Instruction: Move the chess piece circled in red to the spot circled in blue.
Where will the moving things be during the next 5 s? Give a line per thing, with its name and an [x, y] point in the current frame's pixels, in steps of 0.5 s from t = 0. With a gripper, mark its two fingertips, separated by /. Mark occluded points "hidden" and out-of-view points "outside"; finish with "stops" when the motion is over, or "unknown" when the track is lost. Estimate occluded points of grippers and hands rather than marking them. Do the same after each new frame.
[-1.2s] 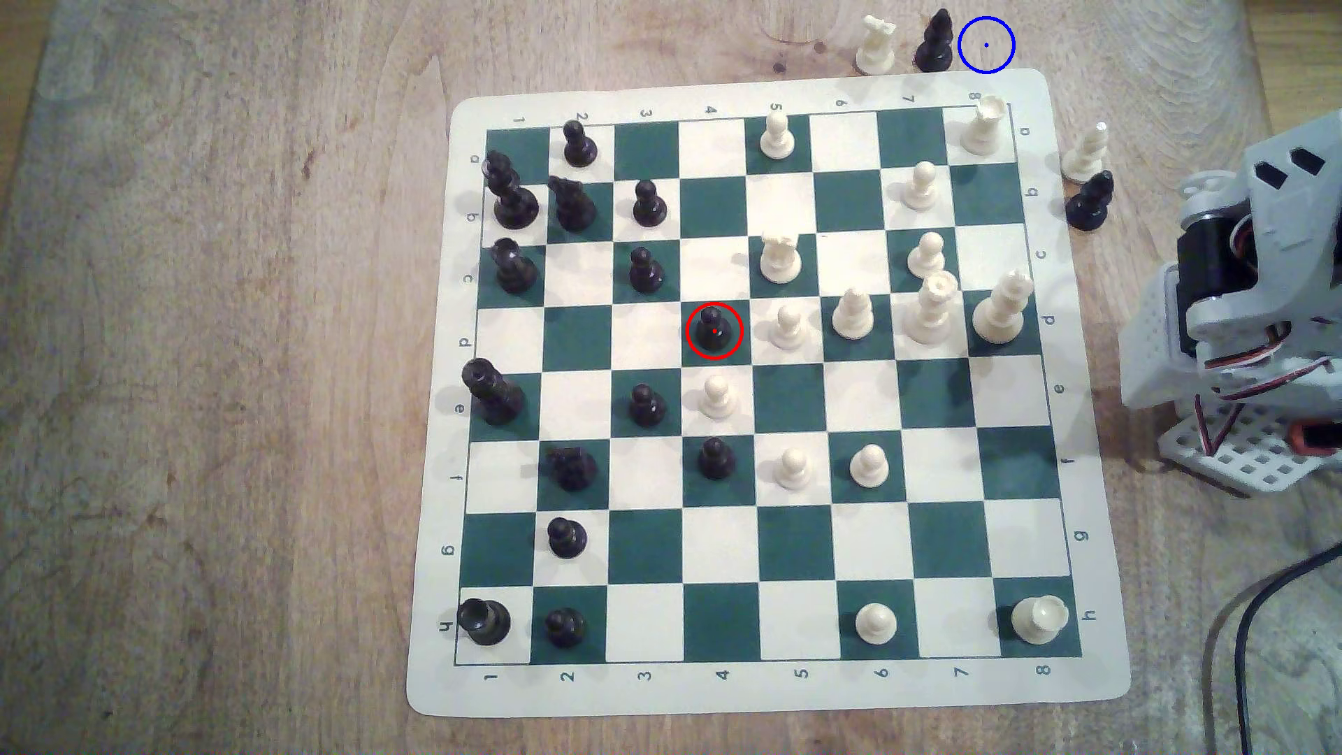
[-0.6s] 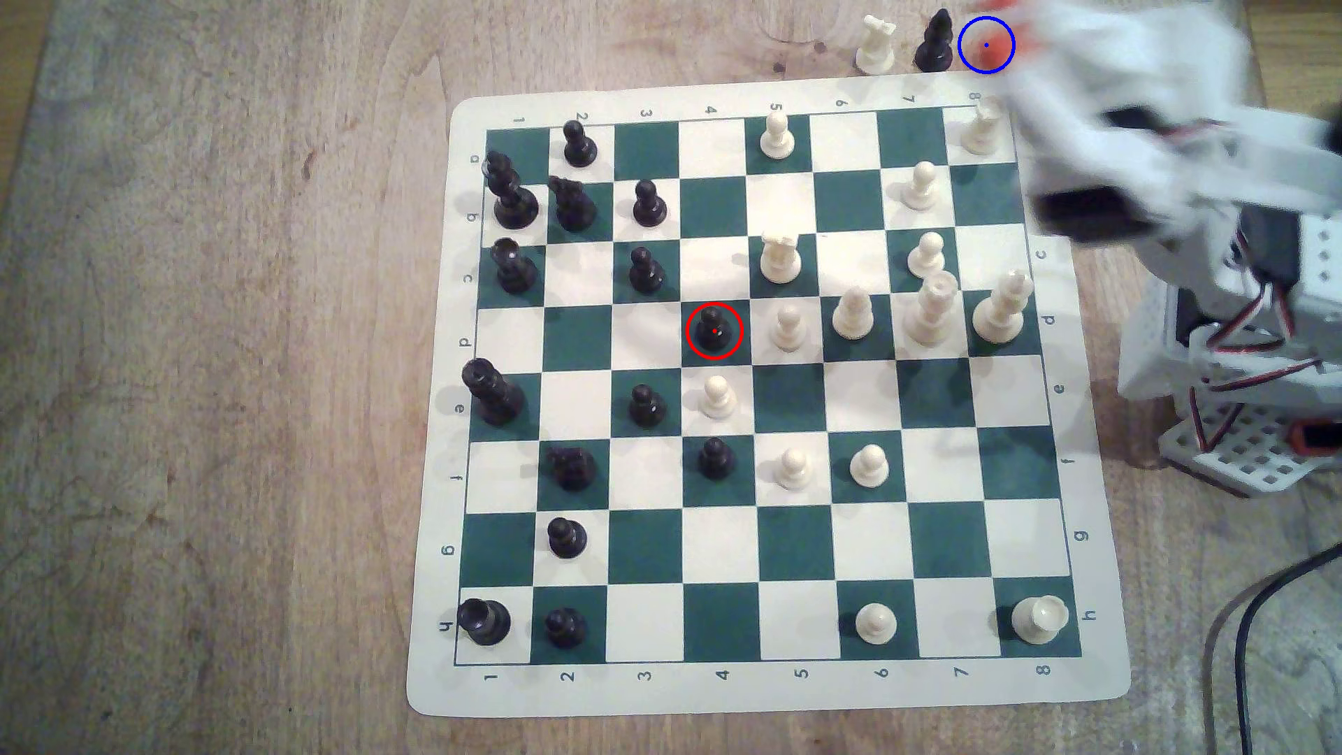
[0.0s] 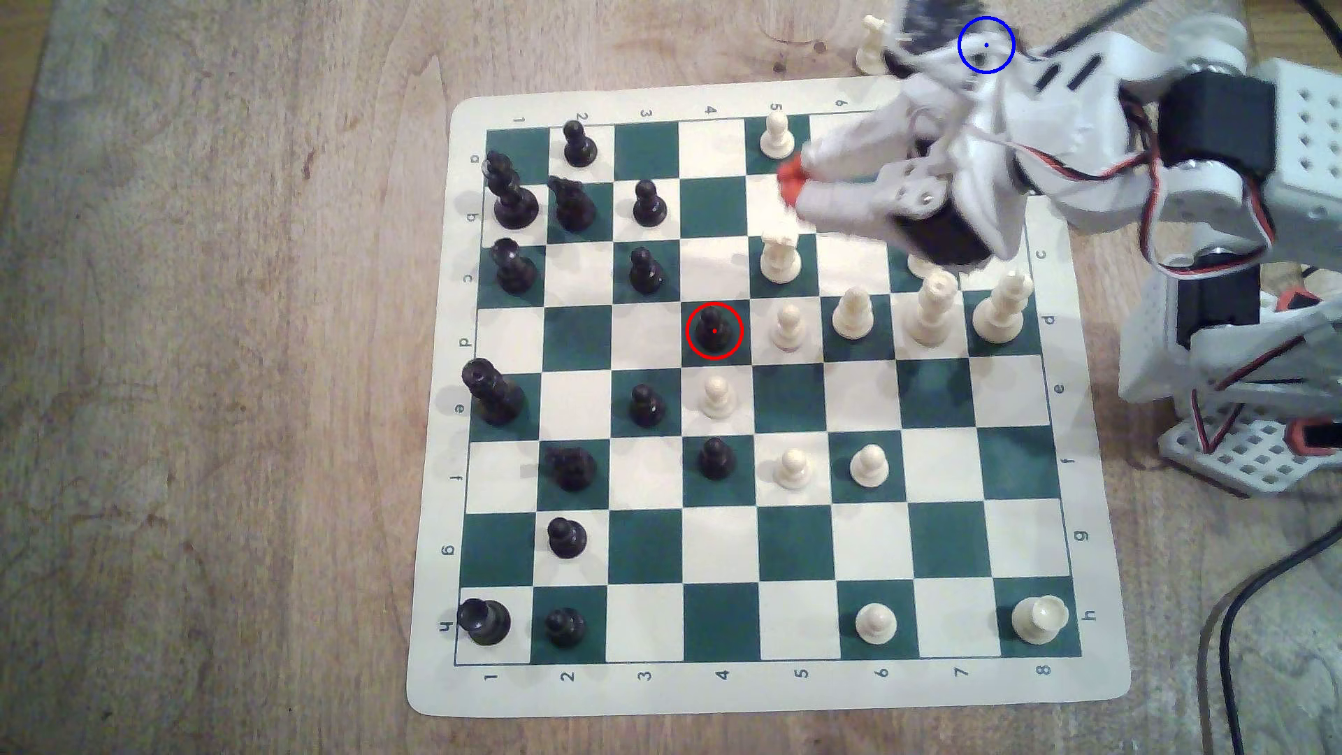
gripper: [780, 195]/[780, 196] [751, 285]/[745, 313] [730, 311]/[721, 352] [709, 306]/[698, 345] [711, 317]/[703, 347] [703, 323]/[696, 351] [706, 323]/[703, 335] [696, 300]/[693, 312] [791, 148]/[785, 160] [914, 82]/[906, 91] [992, 23]/[983, 31]

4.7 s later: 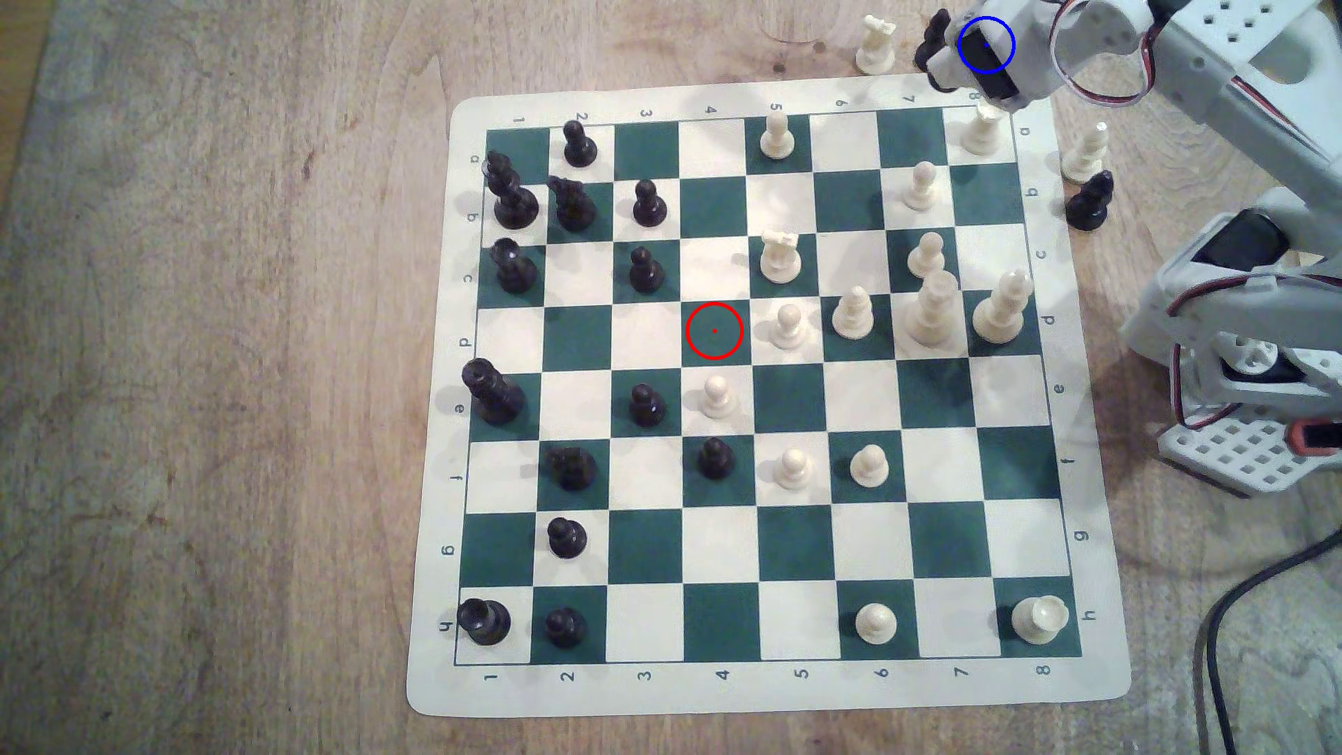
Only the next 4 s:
gripper: [950, 49]/[942, 58] [1004, 18]/[995, 26] [993, 23]/[983, 30] [981, 29]/[972, 36] [977, 16]/[968, 23] [976, 13]/[967, 20] [974, 9]/[965, 16] [983, 5]/[967, 17] outside/[966, 12]

